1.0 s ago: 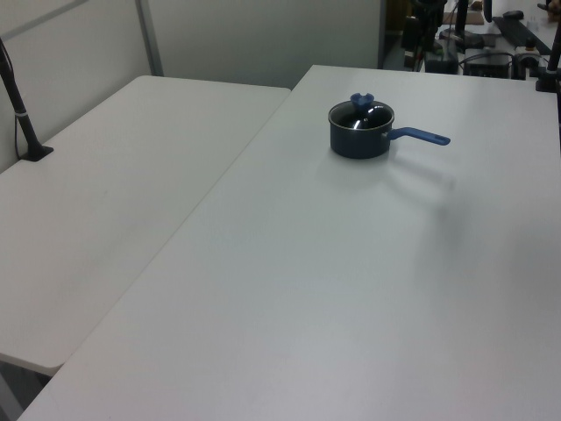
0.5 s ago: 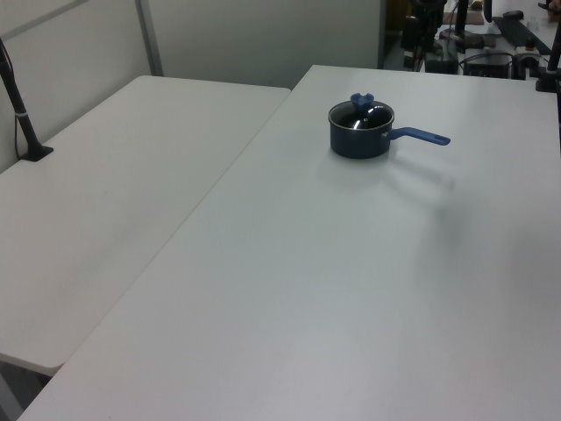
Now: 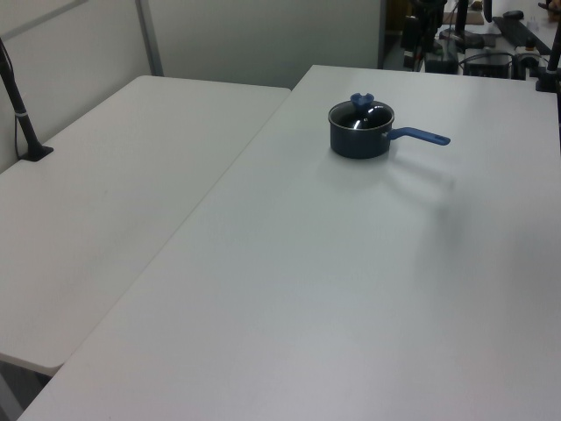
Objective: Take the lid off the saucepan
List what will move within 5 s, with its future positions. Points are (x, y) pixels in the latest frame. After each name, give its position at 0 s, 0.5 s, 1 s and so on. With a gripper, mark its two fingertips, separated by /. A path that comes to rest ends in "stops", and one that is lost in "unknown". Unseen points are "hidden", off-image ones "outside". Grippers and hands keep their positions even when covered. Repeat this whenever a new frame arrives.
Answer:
glass lid with blue knob: (361, 113) (361, 113) (361, 113) (361, 113) (361, 113) (361, 113) (361, 113) (361, 113) (360, 113) (362, 111) (394, 97)
gripper: (426, 53)/(409, 67) (427, 52)/(410, 66) (423, 45)/(403, 57) (400, 60)/(375, 68) (398, 85)/(367, 85) (390, 101)/(359, 93) (378, 104)/(350, 96) (375, 107)/(347, 99) (369, 108)/(348, 101) (368, 106)/(348, 101) (395, 88)/(375, 89)

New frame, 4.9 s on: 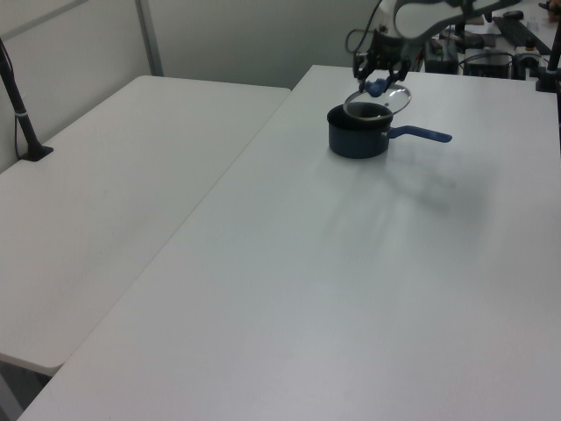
glass lid with blue knob: (377, 101) (434, 88) (462, 117) (480, 141) (471, 155) (450, 175) (422, 198) (411, 208) (408, 209) stops
gripper: (383, 93)/(363, 92) (437, 79)/(419, 83) (480, 103)/(469, 109) (481, 131)/(471, 139) (474, 140)/(467, 148) (450, 169)/(441, 180) (417, 188)/(403, 198) (410, 196)/(397, 207) (419, 193)/(401, 214) (408, 157)/(388, 177) (412, 78)/(387, 96)

